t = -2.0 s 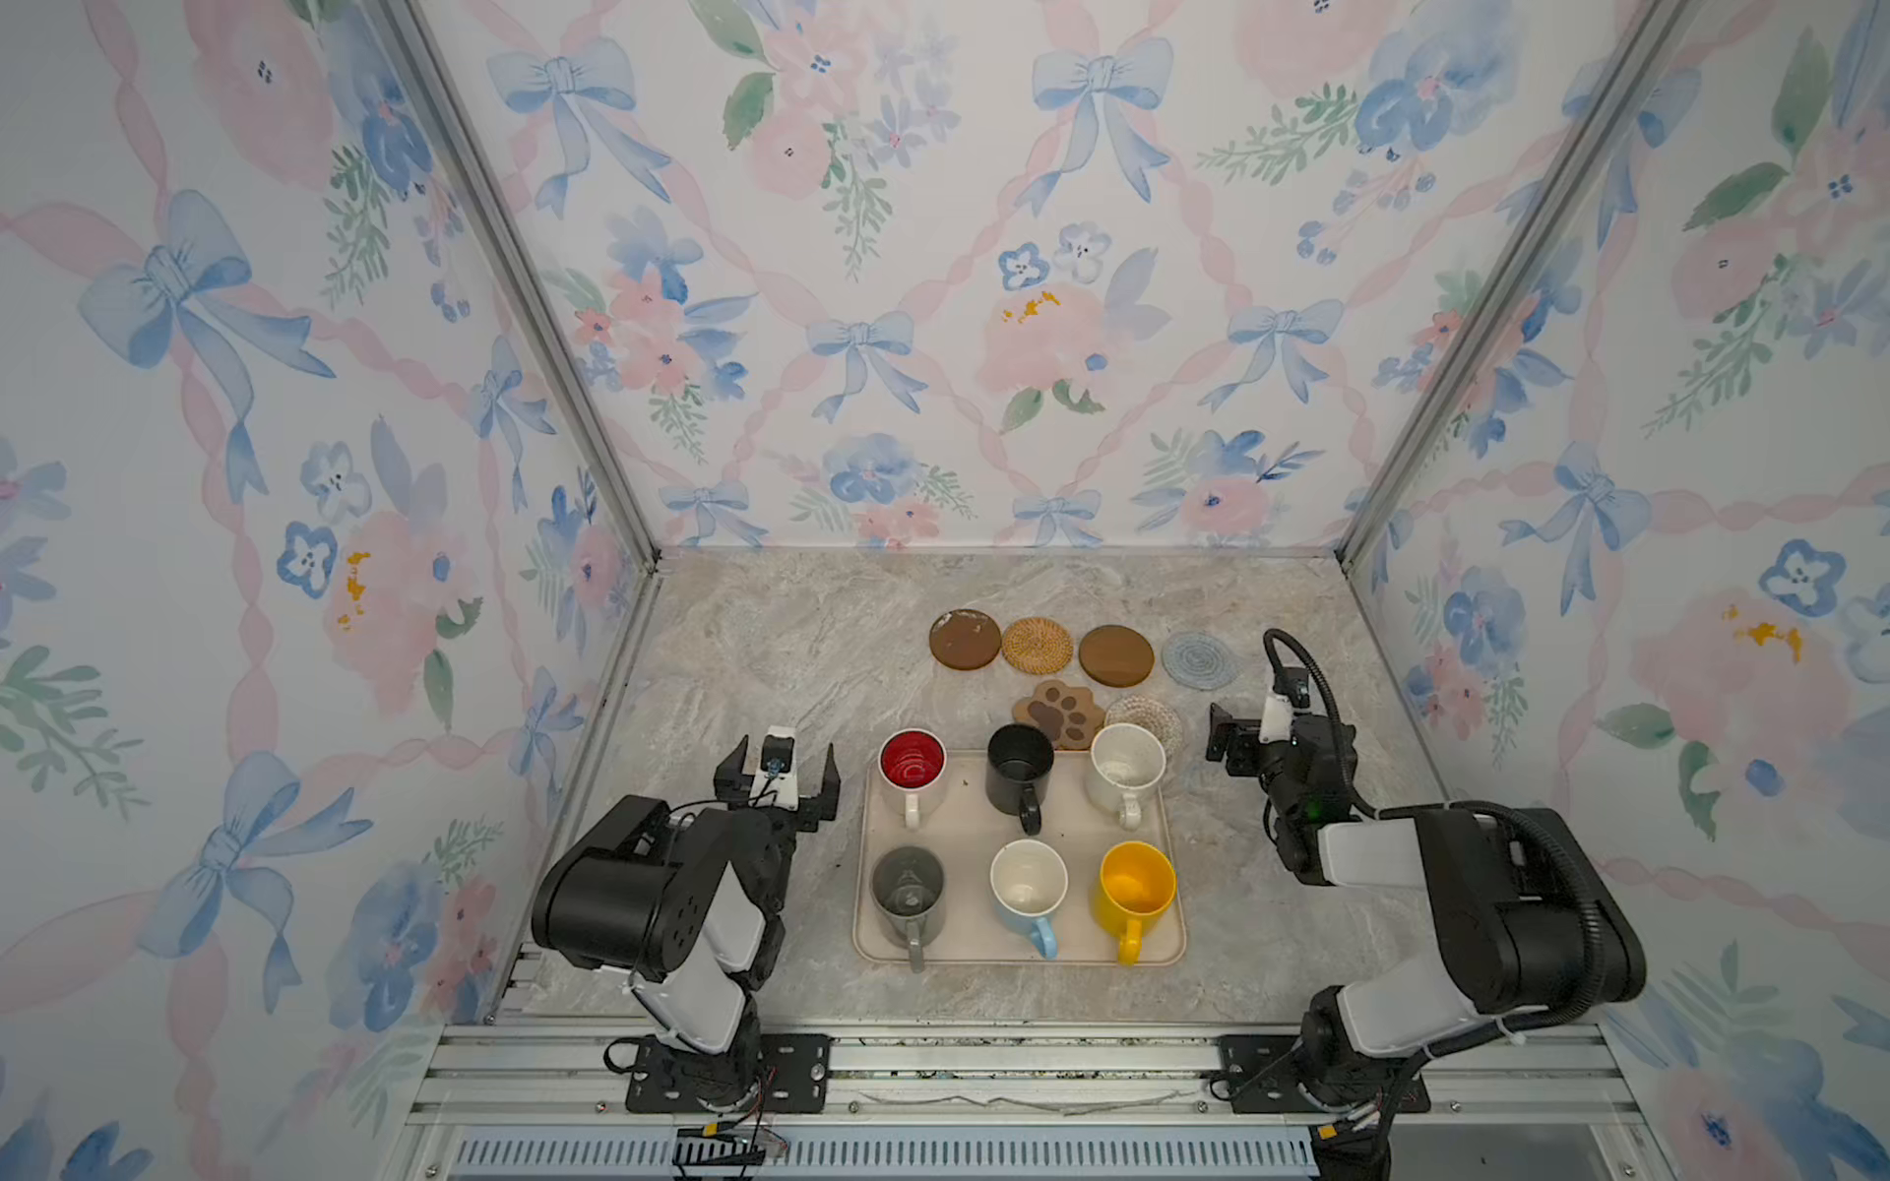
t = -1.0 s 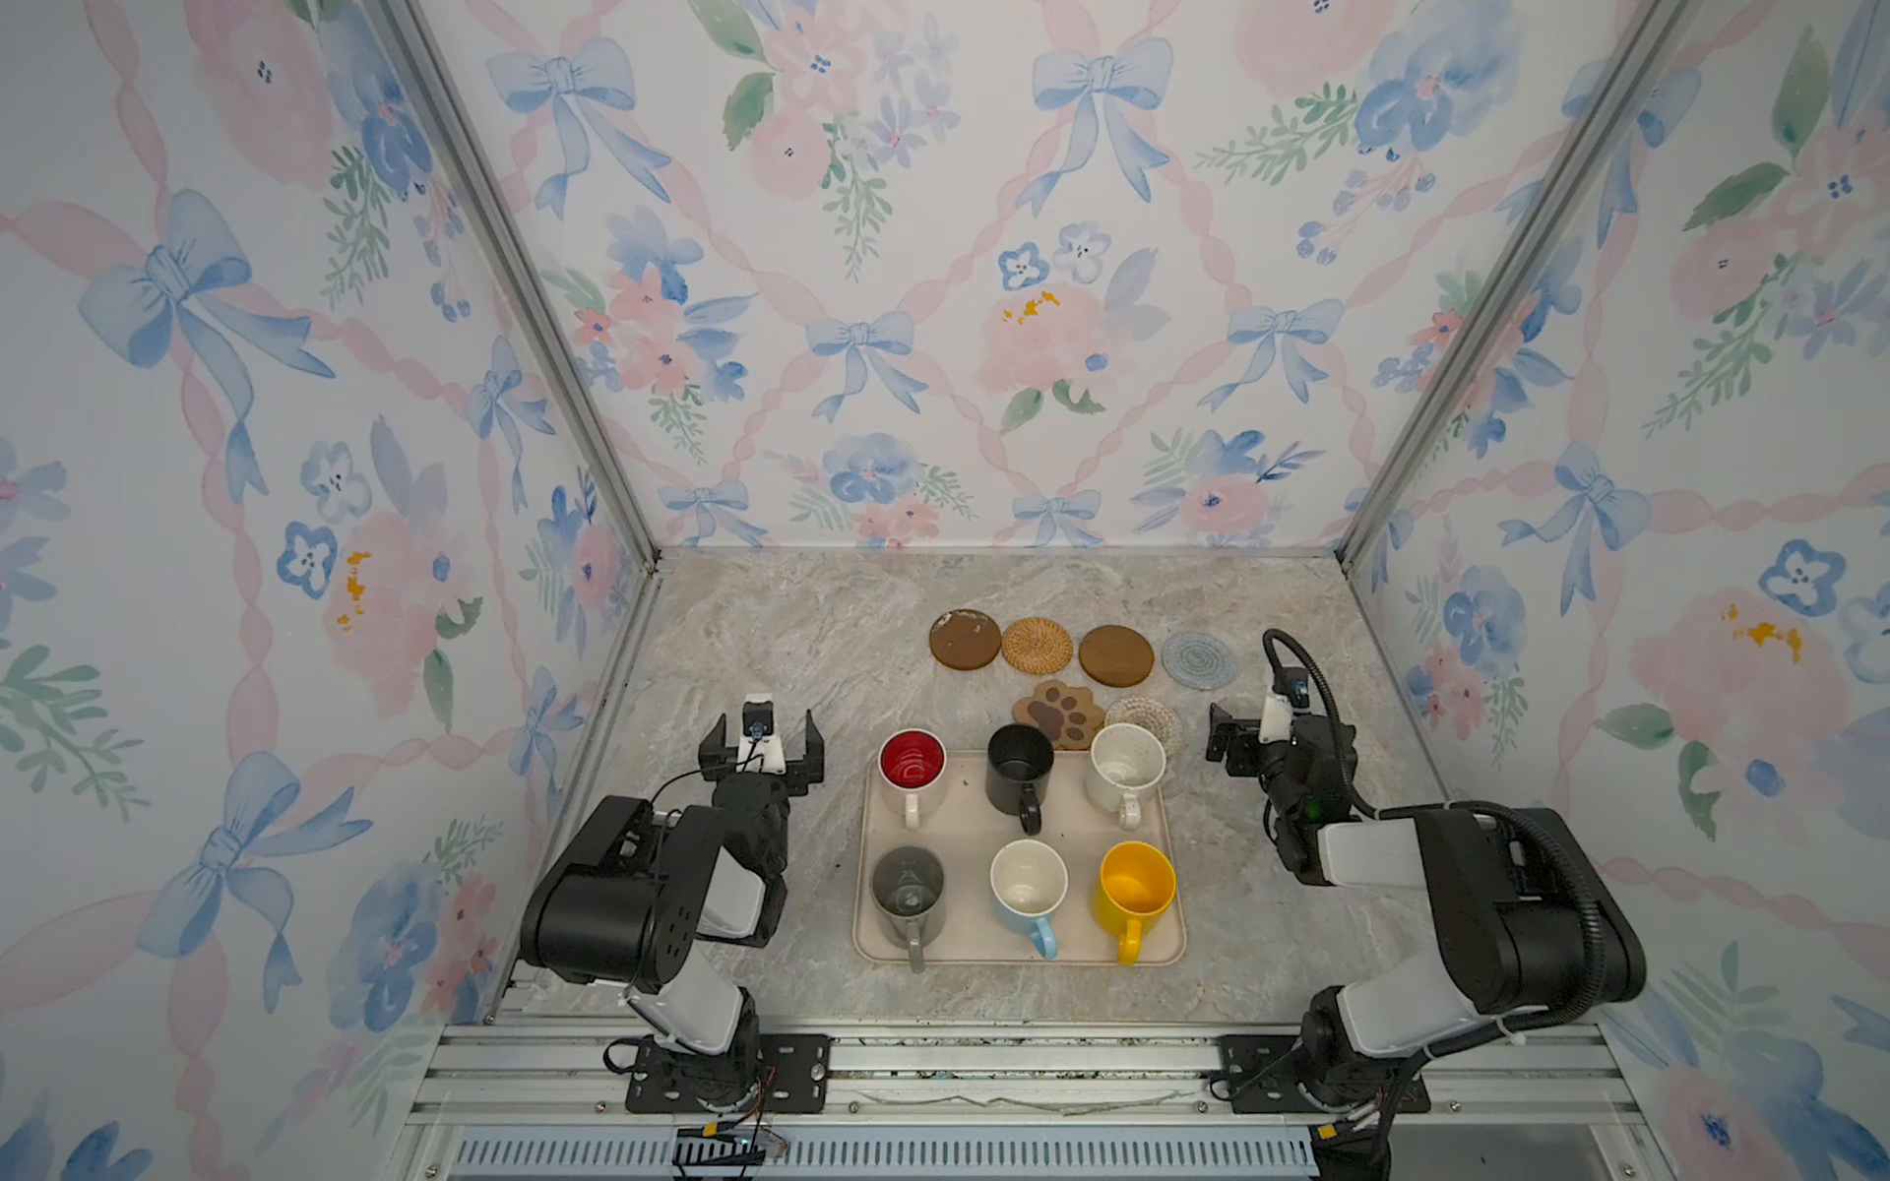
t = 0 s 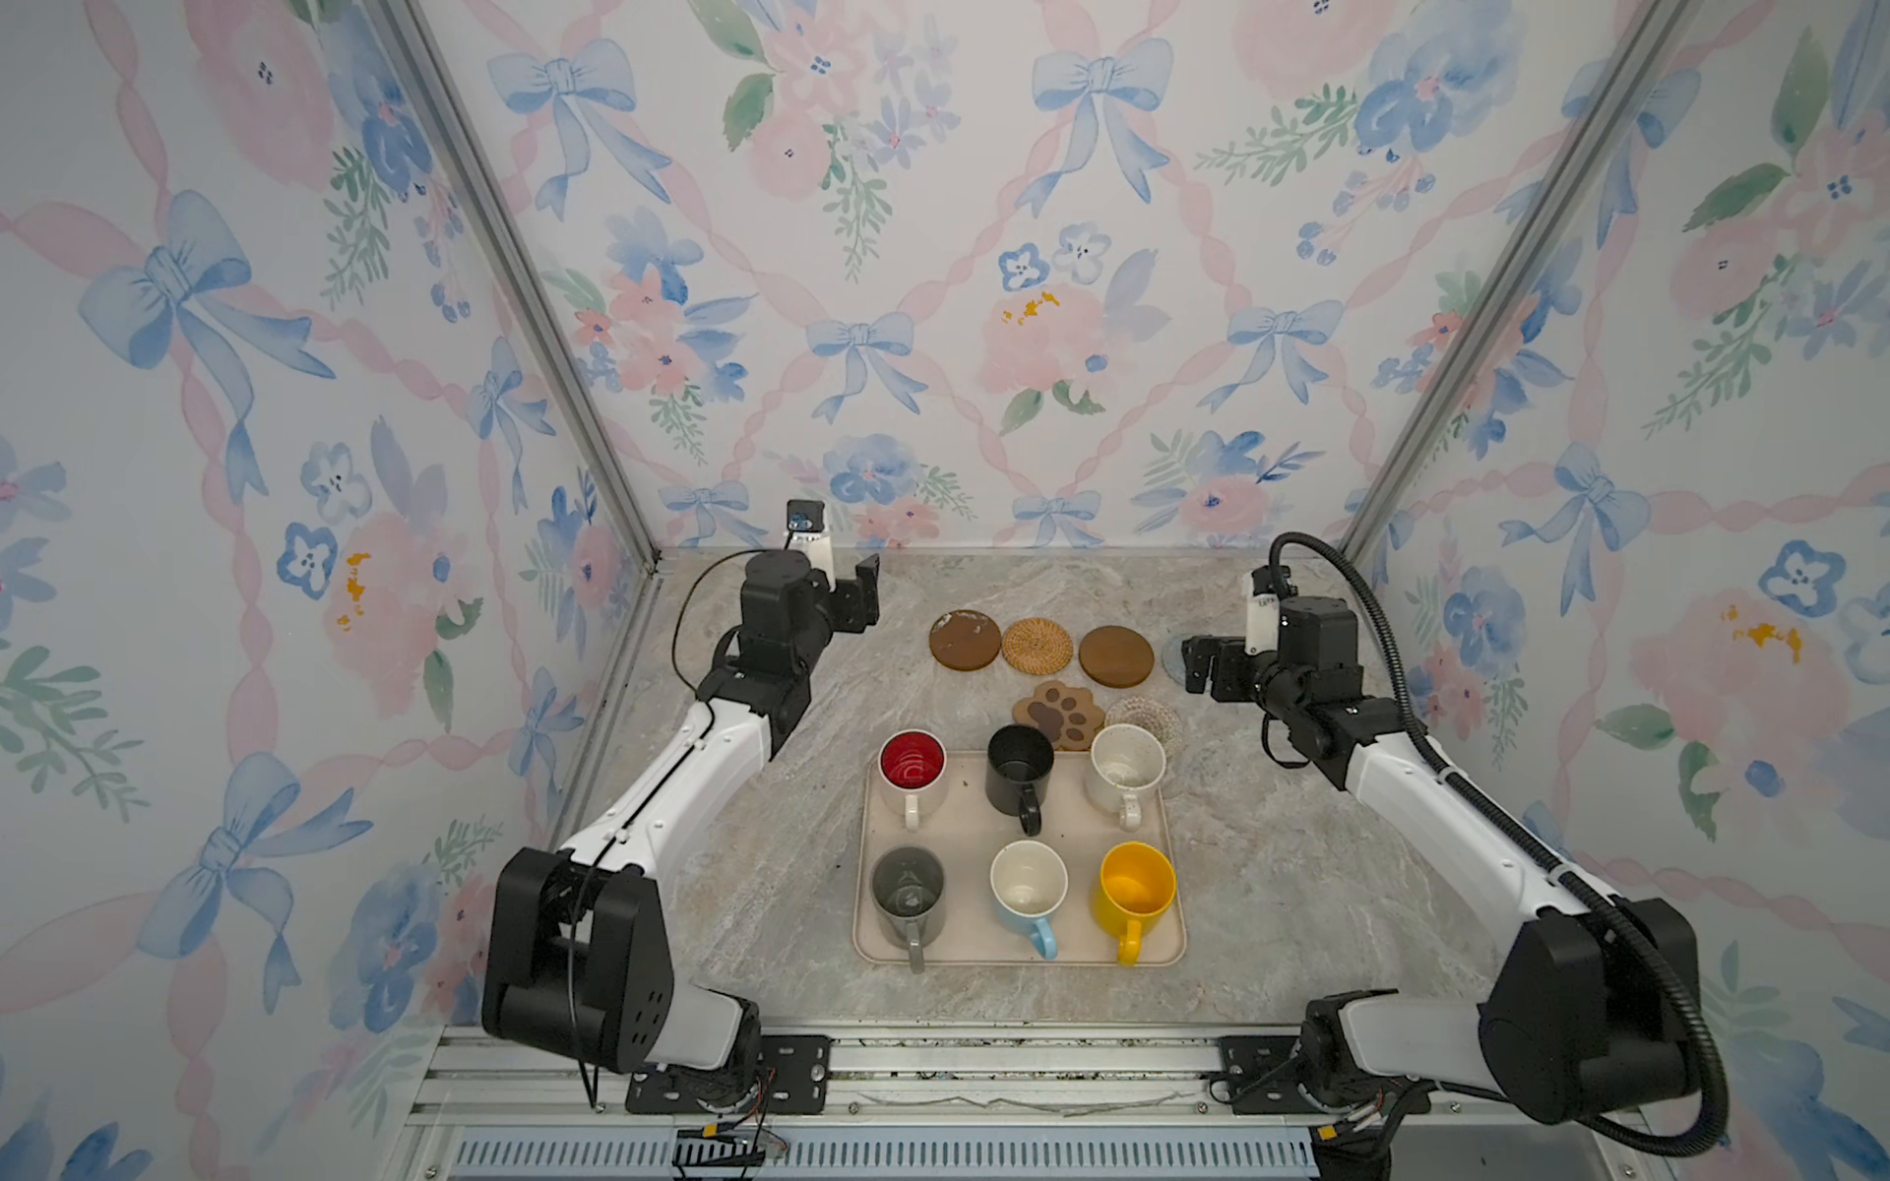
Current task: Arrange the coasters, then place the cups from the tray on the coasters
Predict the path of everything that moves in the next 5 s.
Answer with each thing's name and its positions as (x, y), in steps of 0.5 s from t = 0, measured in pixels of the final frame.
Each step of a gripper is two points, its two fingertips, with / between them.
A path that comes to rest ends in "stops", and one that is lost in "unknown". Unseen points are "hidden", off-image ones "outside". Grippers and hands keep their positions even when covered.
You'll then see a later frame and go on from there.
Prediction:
dark brown glossy round coaster: (963, 638) (963, 638) (963, 638) (963, 638) (961, 640) (954, 642) (941, 646) (922, 654) (902, 665) (876, 679) (859, 687)
robot's left gripper: (812, 559)/(873, 564) (933, 534)/(990, 546) (948, 587)/(1004, 598) (955, 603)/(1011, 622) (944, 608)/(1000, 628) (944, 612)/(998, 631) (925, 615)/(979, 632) (906, 626)/(957, 641) (891, 638)/(942, 650) (865, 654)/(918, 663) (844, 662)/(898, 668)
robot's right gripper: (1184, 646)/(1257, 646) (1173, 637)/(1247, 642) (1177, 641)/(1250, 647) (1173, 647)/(1244, 654) (1166, 657)/(1237, 663) stops

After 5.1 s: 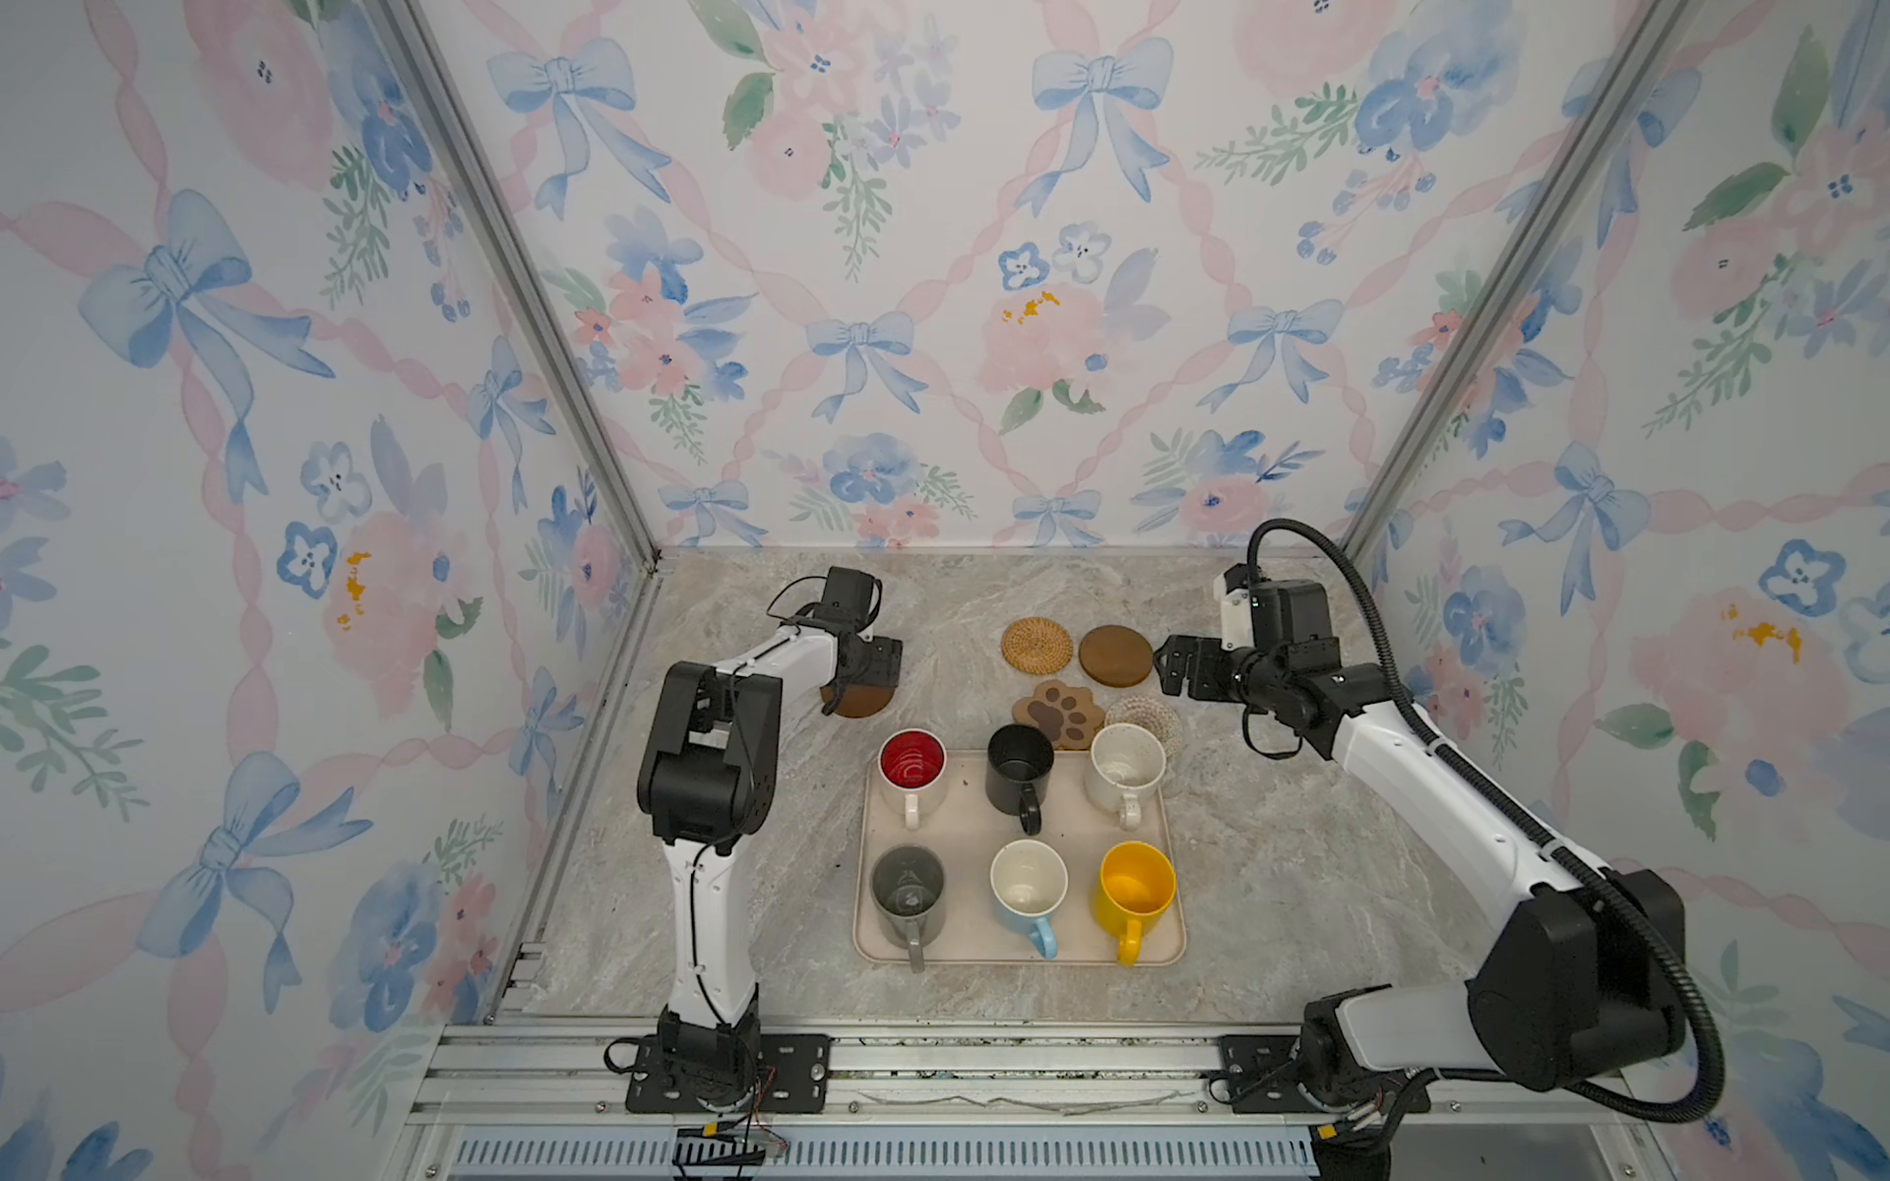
paw-shaped coaster: (1057, 715) (1057, 715) (1057, 715) (1057, 715) (1057, 715) (1057, 715) (1048, 715) (1006, 713) (974, 705) (955, 697) (946, 691)
robot's left gripper: (839, 664)/(893, 668) (829, 663)/(883, 665) (829, 654)/(884, 656) (924, 596)/(960, 600) (1002, 654)/(1004, 654) (1016, 682)/(1018, 682) (1010, 701)/(1012, 701) (977, 707)/(979, 707) (944, 705)/(946, 705) (918, 689)/(920, 689) (913, 662)/(915, 662)
robot's right gripper: (1154, 659)/(1222, 664) (1142, 663)/(1210, 666) (1131, 659)/(1199, 660) (1118, 649)/(1139, 649) (1101, 677)/(1102, 677) (1098, 709)/(1099, 709) (1082, 713)/(1083, 713) (1039, 711)/(1040, 711) (1000, 701)/(1001, 701) (979, 690)/(980, 690) (972, 684)/(973, 684)

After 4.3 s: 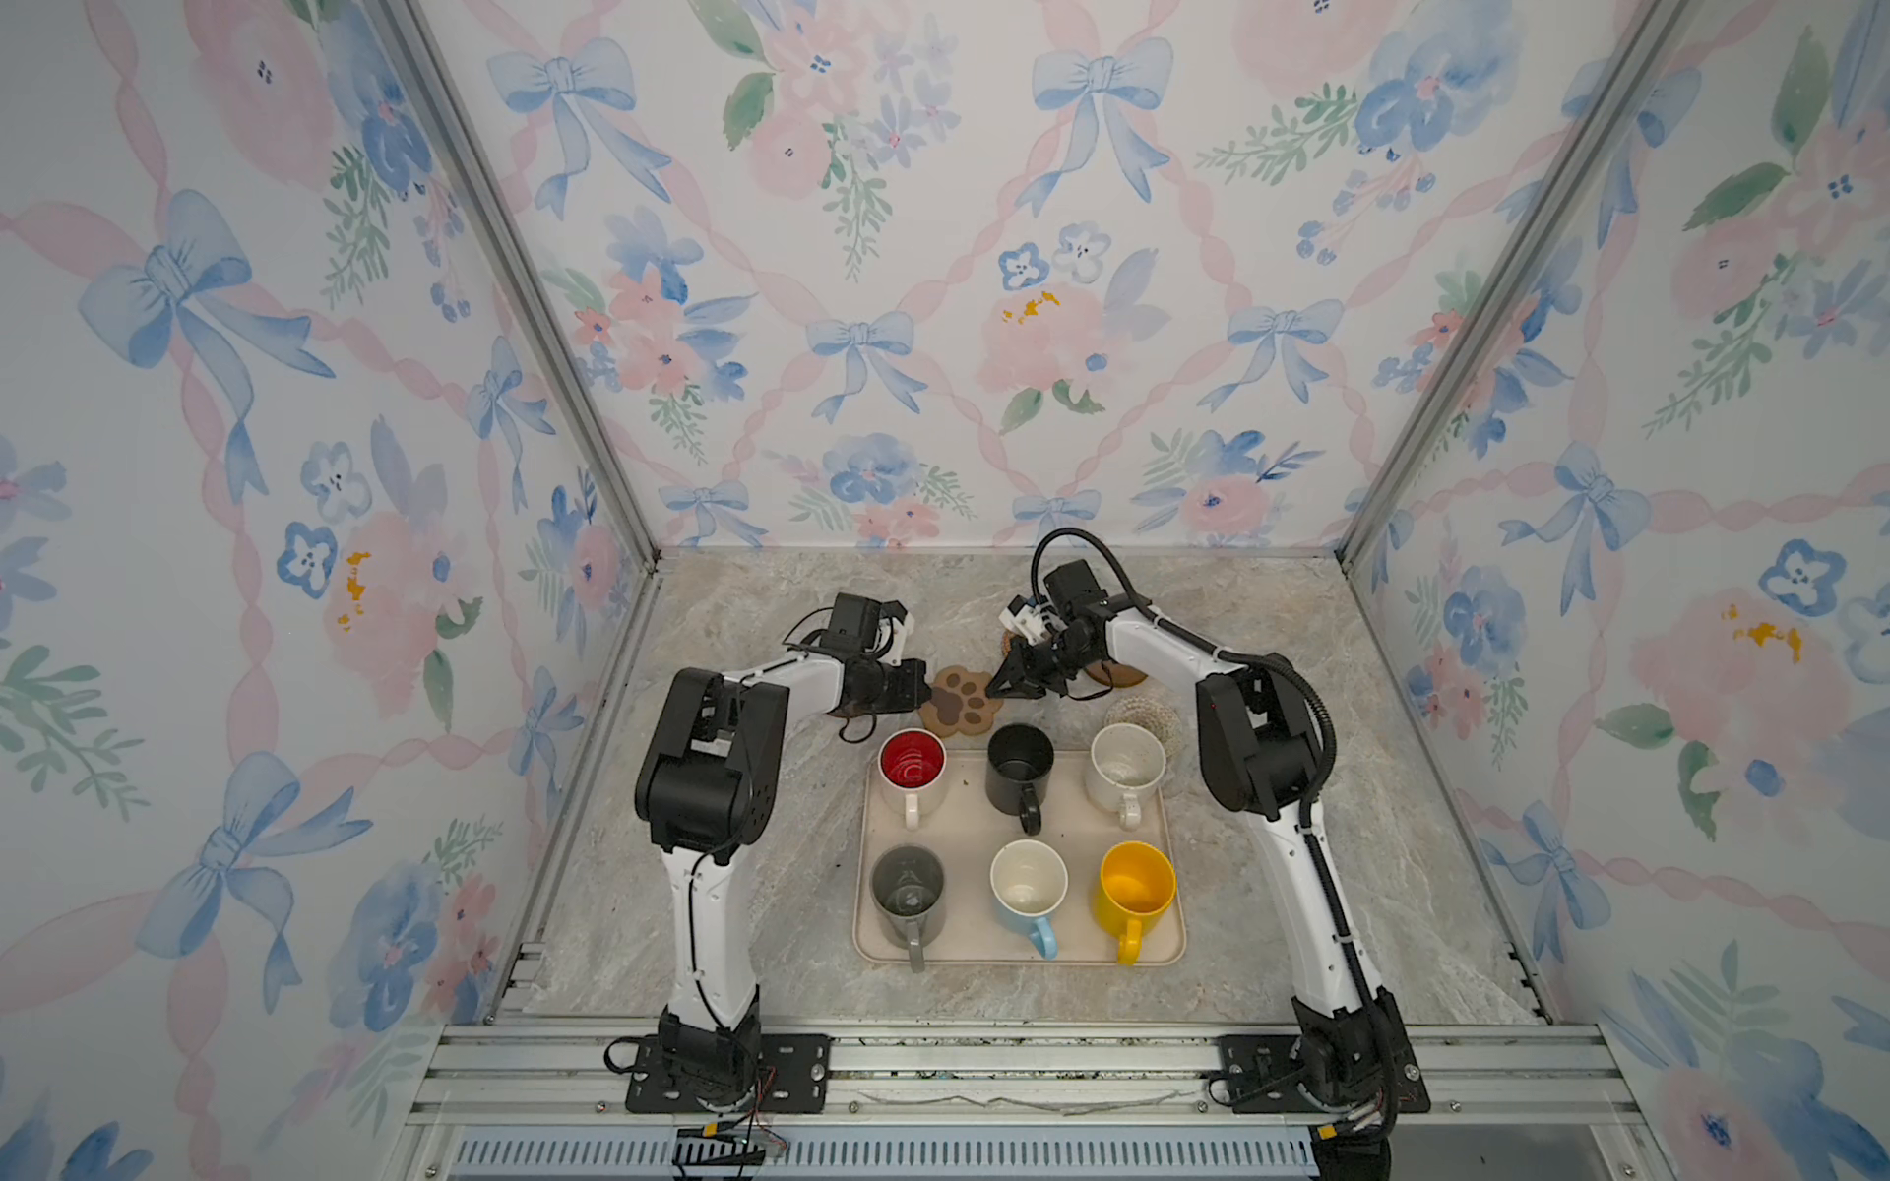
robot's left gripper: (927, 696)/(929, 695) (916, 676)/(918, 676) (915, 645)/(917, 645) (916, 629)/(918, 629) (913, 626)/(915, 626) (911, 624)/(913, 624) (911, 628)/(913, 628) (912, 629)/(914, 629) (898, 647)/(900, 646) stops
robot's right gripper: (985, 694)/(986, 695) (976, 687)/(977, 688) (965, 676)/(966, 676) (959, 669)/(960, 670) (951, 671)/(952, 671) (952, 662)/(953, 663) (1027, 591)/(1028, 591) (1058, 619)/(1059, 619) (1055, 633)/(1056, 634) (1040, 649)/(1041, 649) (1038, 674)/(1039, 674)

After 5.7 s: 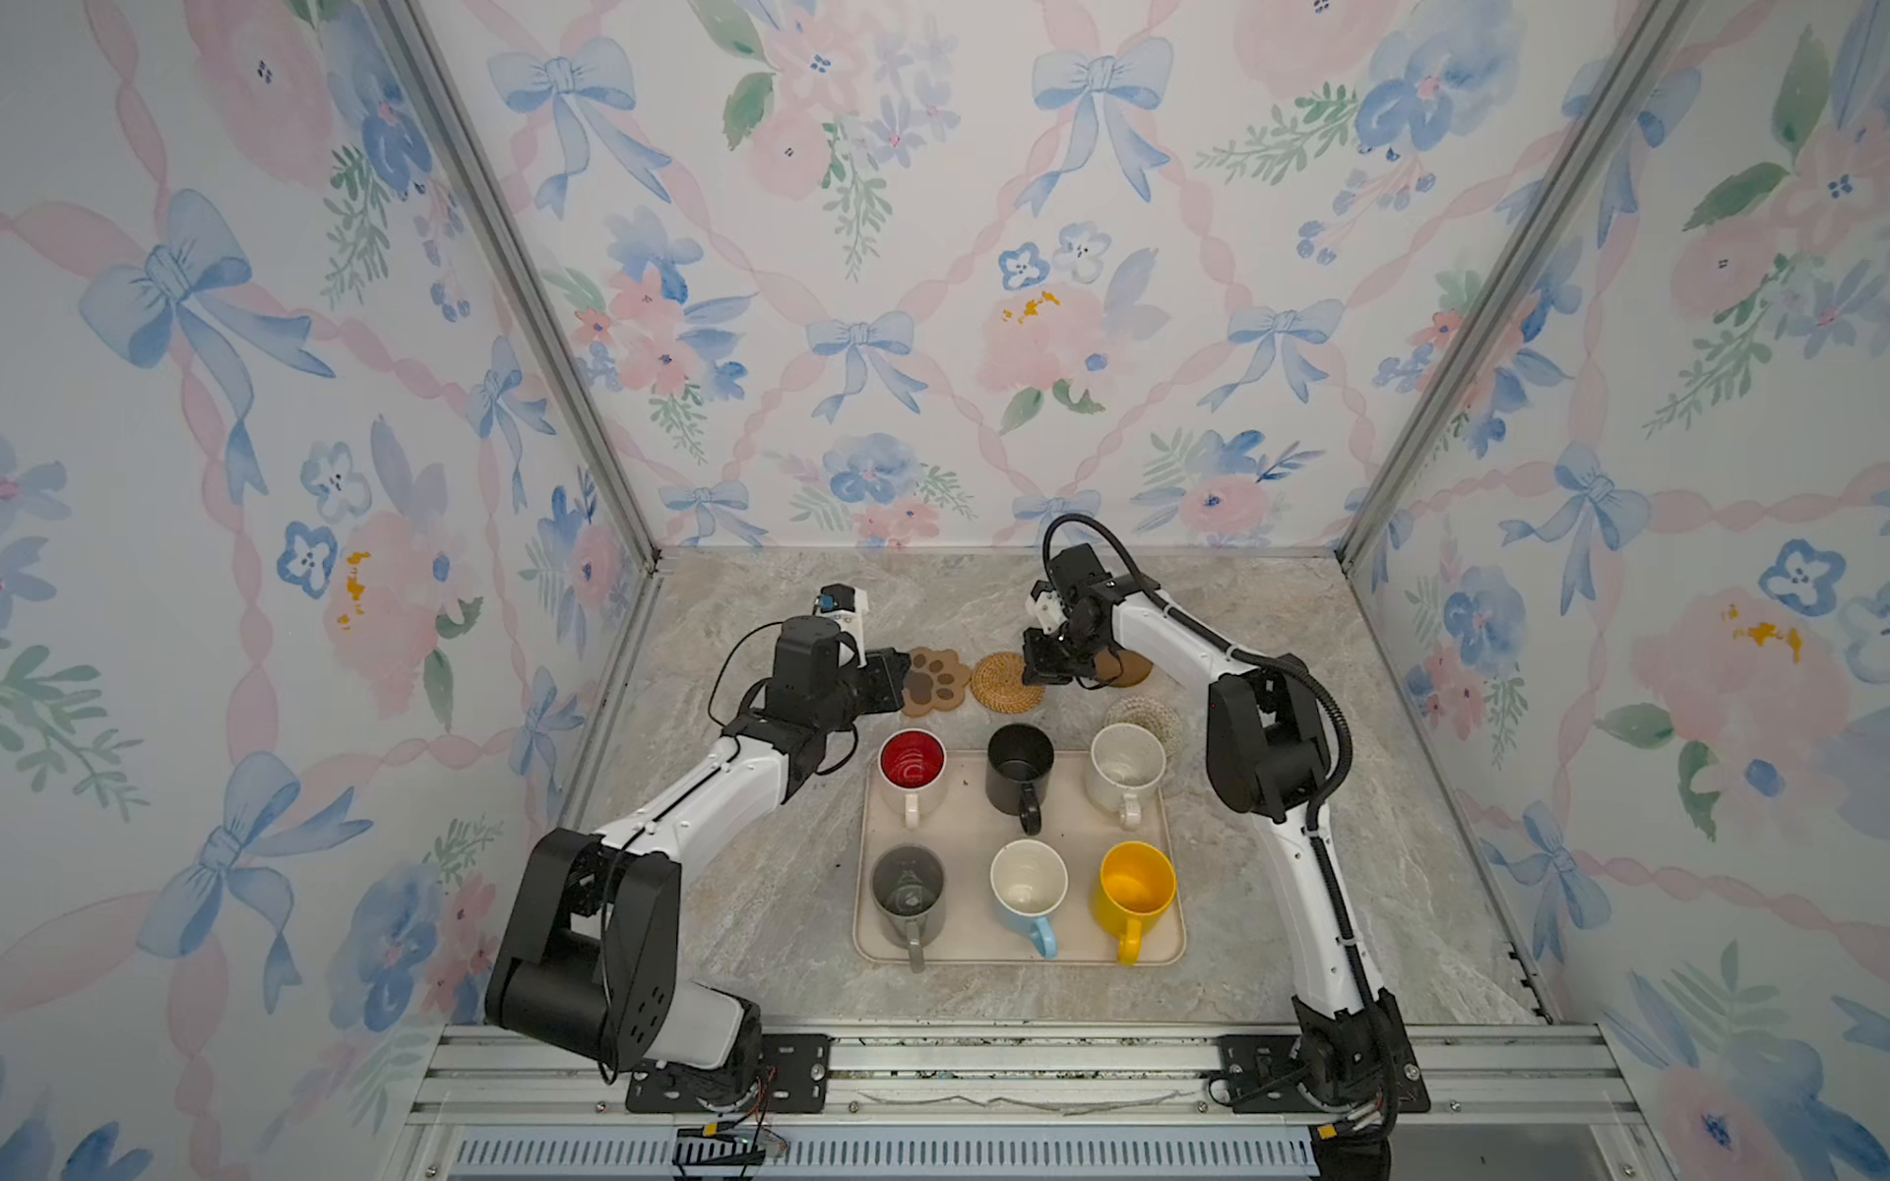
brown wooden round coaster: (1116, 655) (1116, 655) (1116, 655) (1116, 655) (1116, 655) (1114, 656) (1105, 659) (1096, 661) (1080, 668) stops
robot's right gripper: (1022, 682)/(1023, 682) (1011, 690)/(1012, 690) (1010, 690)/(1012, 690) (1018, 686)/(1019, 686) (1112, 634)/(1133, 641) (1134, 629)/(1162, 641) (1124, 625)/(1150, 636) (1108, 643)/(1129, 652) (1093, 656)/(1112, 662) (1094, 672)/(1111, 676) (1106, 681)/(1126, 687)

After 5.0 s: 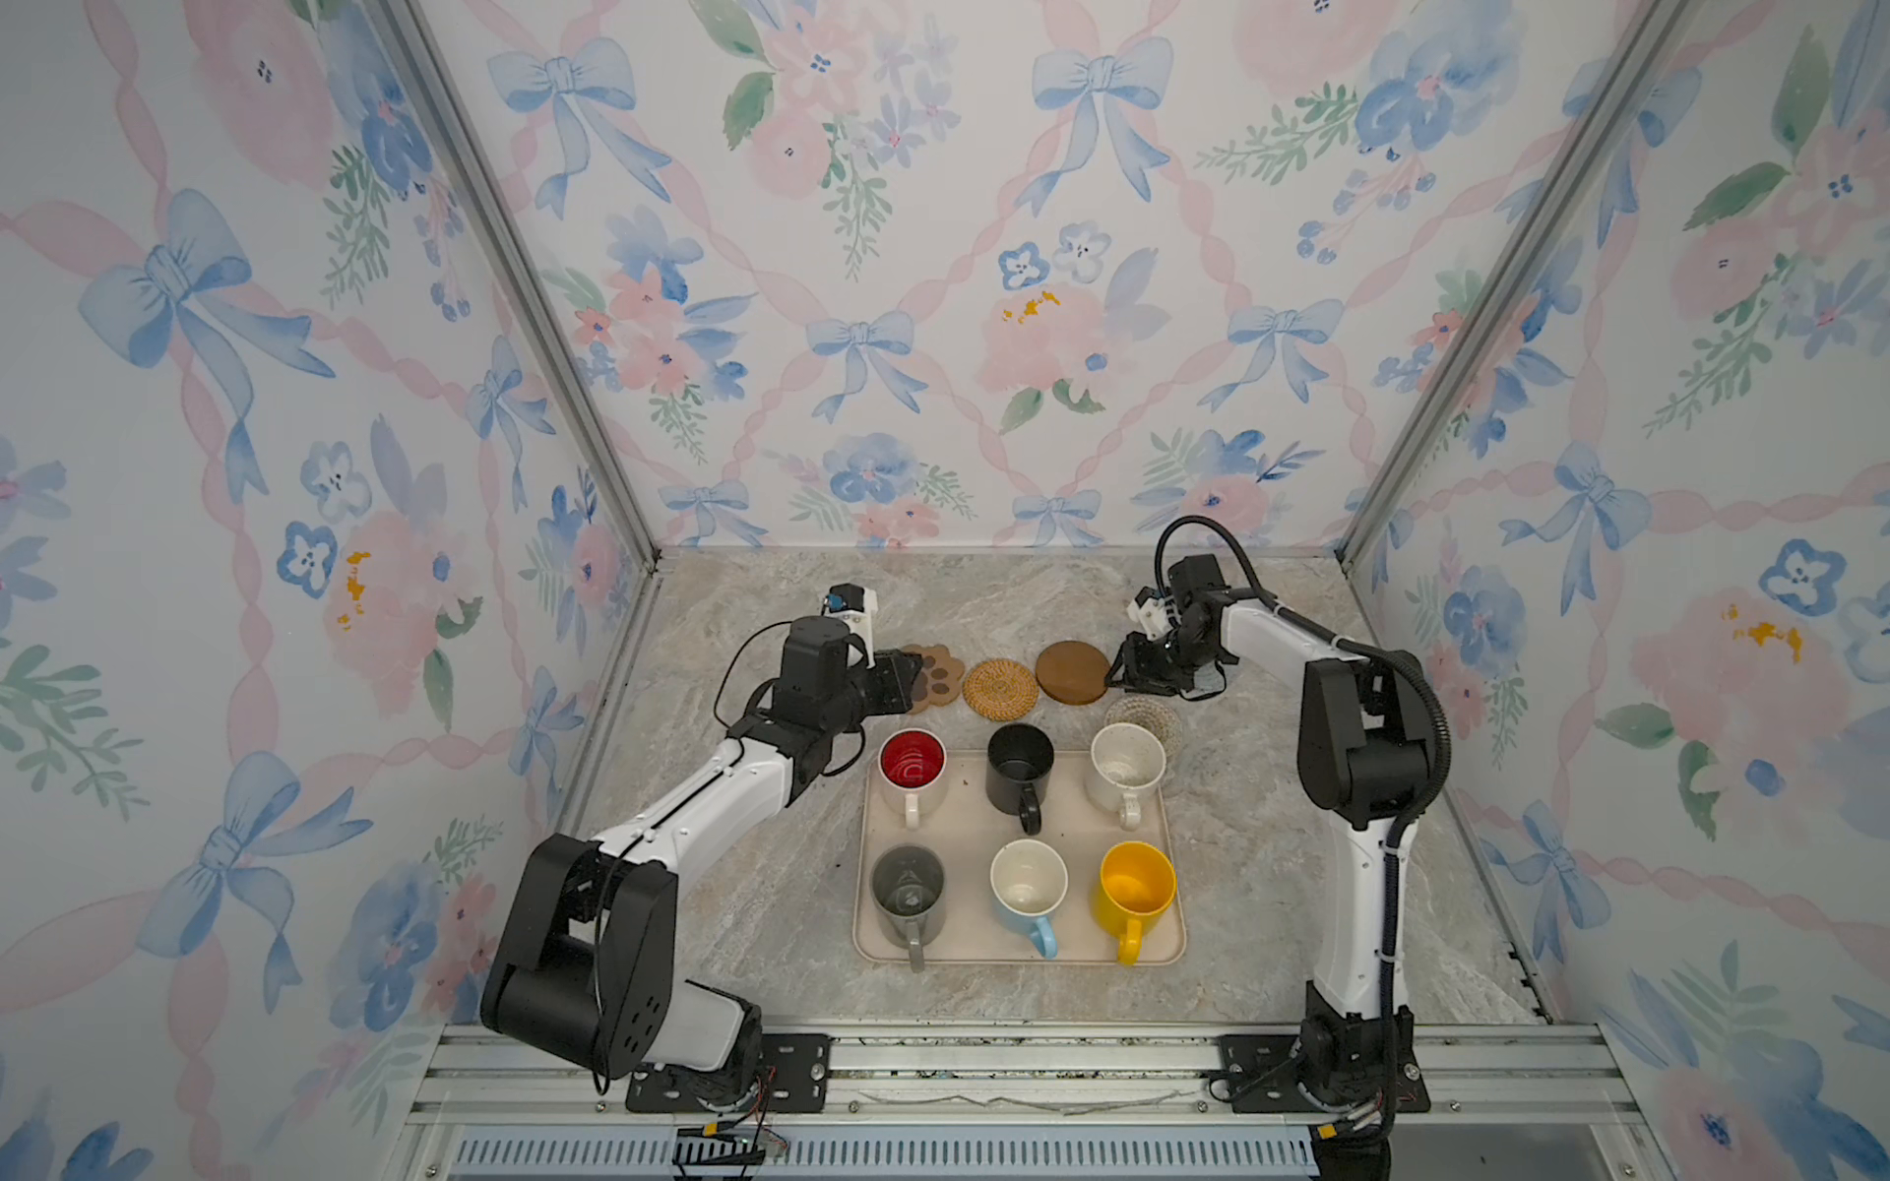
cream woven round coaster: (1143, 726) (1143, 726) (1141, 721) (1142, 706) (1146, 688) stops
robot's left gripper: (911, 663)/(919, 662) (916, 650)/(925, 649) (978, 586)/(986, 586) (1026, 582)/(1038, 583) (1035, 594)/(1049, 595) (1039, 594)/(1050, 595) (1037, 610)/(1045, 610) (1041, 620)/(1049, 619) (1042, 631)/(1050, 631) (1047, 636)/(1053, 635) (1059, 644)/(1065, 643)
robot's right gripper: (1106, 681)/(1126, 687) (1147, 680)/(1149, 681) (1141, 711)/(1143, 711) (1144, 684)/(1145, 685) (1151, 671)/(1152, 672) (1128, 620)/(1129, 621) (1079, 617)/(1080, 617) (1074, 623)/(1075, 623) (1075, 637)/(1076, 638) (1078, 646)/(1079, 647) (1085, 651)/(1086, 652)

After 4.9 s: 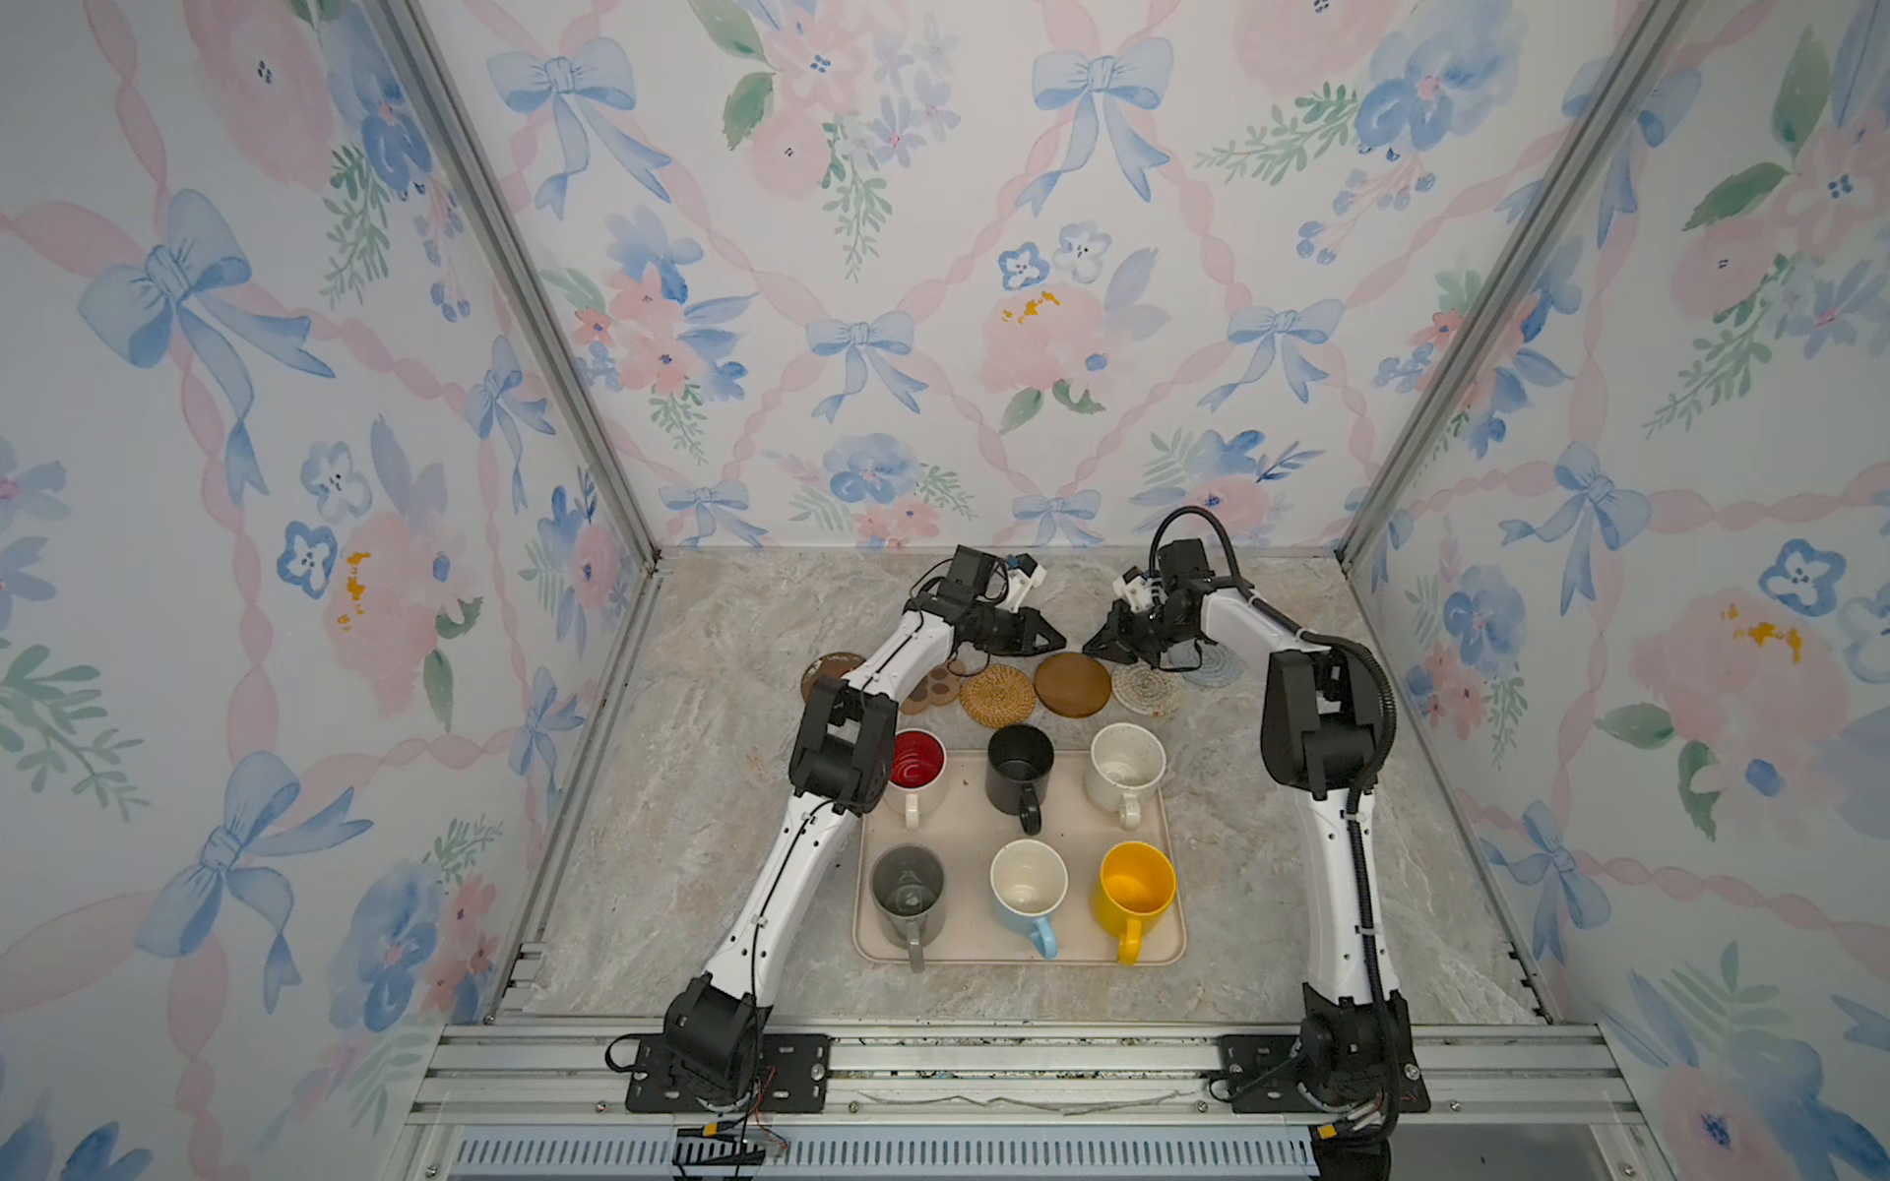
robot's left gripper: (1058, 643)/(1064, 643) (1061, 605)/(1067, 606) (987, 574)/(993, 574) (974, 669)/(977, 670) (980, 683)/(982, 684) (979, 678)/(981, 678) (976, 663)/(978, 663) (979, 657)/(980, 658) (984, 628)/(987, 629) (993, 552)/(996, 552) (1011, 510)/(1013, 510)
robot's right gripper: (1085, 650)/(1085, 651) (1096, 646)/(1097, 647) (1121, 634)/(1122, 635) (1133, 673)/(1134, 673) (1134, 678)/(1135, 679) (1134, 682)/(1135, 683) (1134, 682)/(1136, 683) (1135, 682)/(1136, 683) (1150, 674)/(1151, 675) (1191, 637)/(1192, 638) (1201, 638)/(1202, 638)

